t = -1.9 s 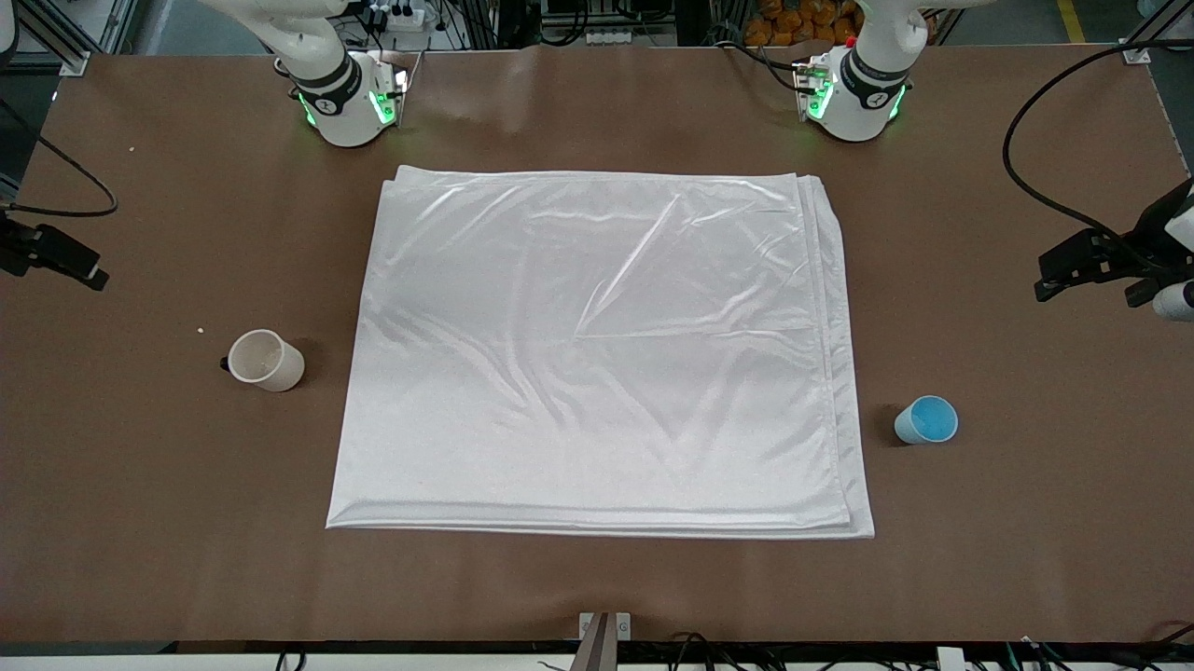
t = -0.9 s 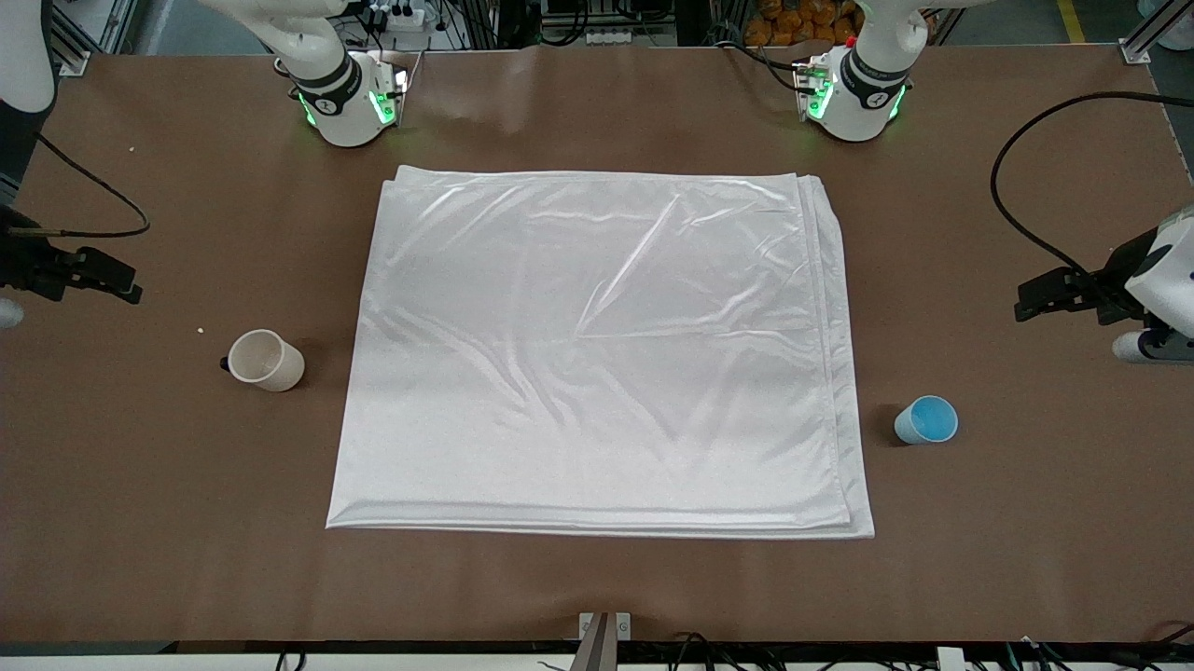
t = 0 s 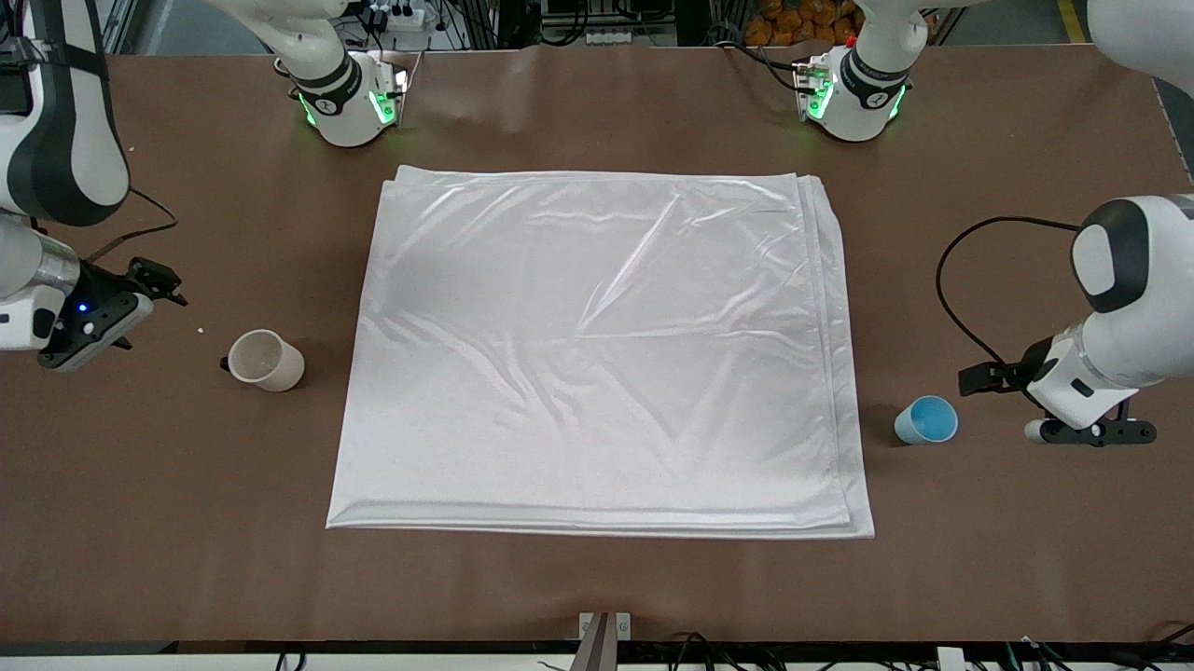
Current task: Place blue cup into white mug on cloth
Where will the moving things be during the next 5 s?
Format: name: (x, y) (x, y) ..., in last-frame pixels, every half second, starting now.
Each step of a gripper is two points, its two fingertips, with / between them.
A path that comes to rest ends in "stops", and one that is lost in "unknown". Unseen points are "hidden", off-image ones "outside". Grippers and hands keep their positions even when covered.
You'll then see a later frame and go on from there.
white mug: (265, 360) (265, 360) (265, 360) (265, 360) (265, 360) (265, 360) (278, 362) (312, 369) (364, 371) (441, 360) (511, 341)
robot's left gripper: (964, 391)/(1025, 390) (943, 409)/(997, 407) (929, 416)/(982, 415) (923, 418)/(955, 417) (938, 422)/(941, 422) (955, 436)/(958, 436) (966, 427)/(969, 427) (972, 415)/(975, 415) (949, 414)/(953, 414) (941, 408)/(944, 409) (942, 408)/(945, 408)
robot's right gripper: (128, 341)/(180, 302) (172, 372)/(202, 323) (206, 385)/(216, 334) (213, 391)/(213, 342) (219, 389)/(219, 343) (228, 384)/(229, 351) (228, 374)/(228, 365) (251, 386)/(251, 376) (325, 388)/(325, 378) (408, 377)/(408, 367) (468, 353)/(469, 343)

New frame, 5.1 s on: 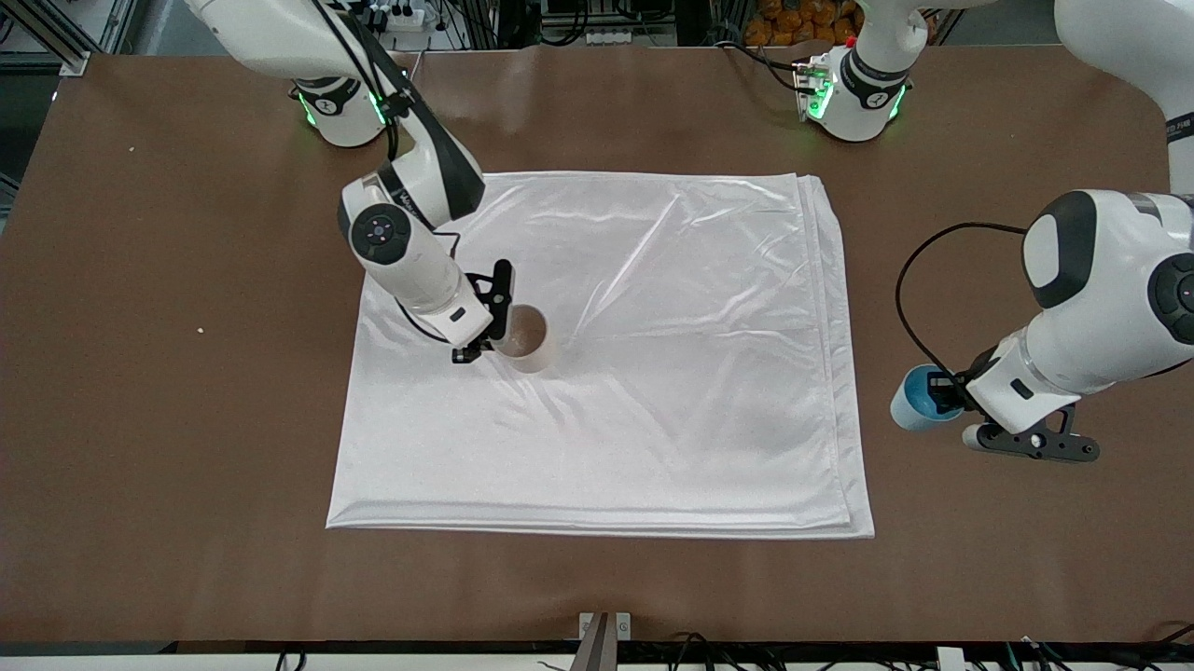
white mug: (524, 337) (554, 335) (562, 337) (571, 339) stops
blue cup: (923, 397) (909, 394) (889, 390) (868, 386) (817, 367) (711, 324) (619, 302) (580, 313) (571, 324) (573, 330) (575, 336)
robot's left gripper: (940, 408)/(944, 408) (934, 408)/(937, 408) (919, 407)/(923, 408) (893, 400)/(896, 401) (834, 378)/(837, 379) (729, 334)/(732, 334) (640, 309)/(643, 309) (601, 320)/(604, 320) (585, 326)/(587, 327) stops
robot's right gripper: (483, 348)/(484, 338) (532, 337)/(534, 328) (535, 341)/(537, 330) (525, 354)/(533, 310) (448, 342)/(467, 289) (309, 313)/(352, 255) (148, 296)/(215, 244) (84, 287)/(159, 243) (71, 275)/(156, 258) (51, 270)/(127, 268) (69, 237)/(144, 239)

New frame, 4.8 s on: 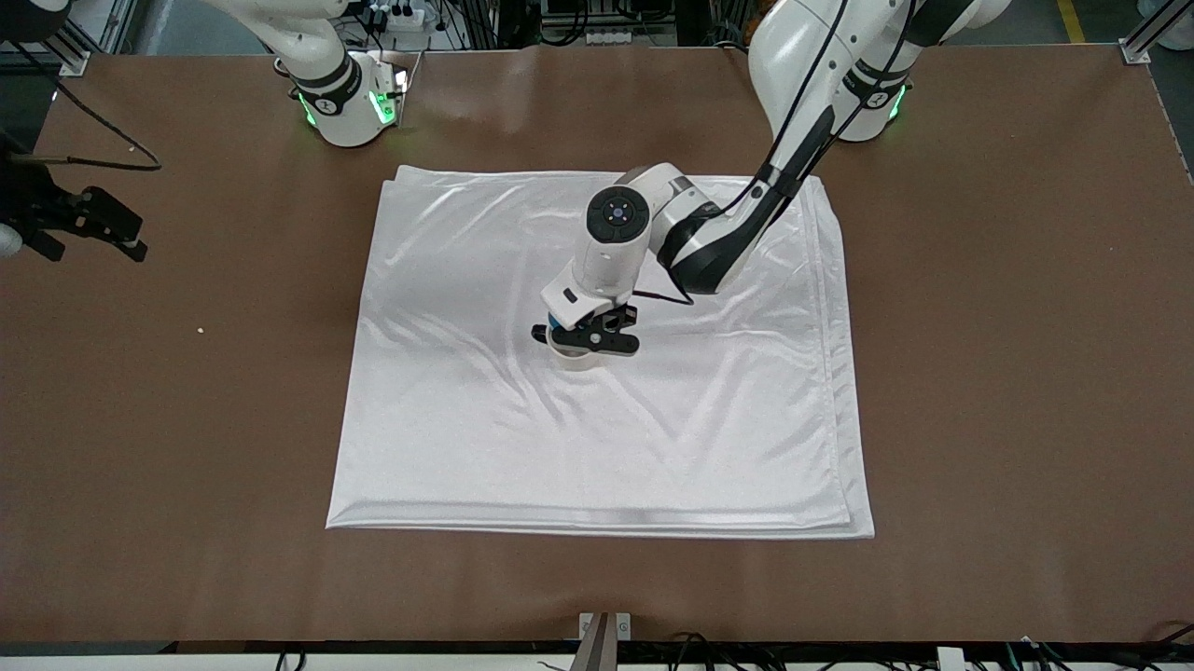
robot's left gripper: (589, 329)/(591, 329) (576, 329)/(605, 332) (610, 362)/(668, 361) (745, 390)/(812, 388) (820, 383)/(890, 379) (898, 381)/(968, 369) (926, 364)/(1000, 355) (971, 336)/(1049, 330) (993, 314)/(1073, 310) (993, 304)/(1074, 300) (1015, 306)/(1095, 299)
robot's right gripper: (66, 255)/(139, 256) (54, 246)/(128, 250) (25, 280)/(103, 284) (26, 284)/(105, 287) (27, 285)/(106, 287) (33, 285)/(111, 287) (32, 285)/(111, 287) (27, 284)/(105, 287) (26, 284)/(104, 287) (31, 279)/(109, 283) (36, 264)/(113, 267)

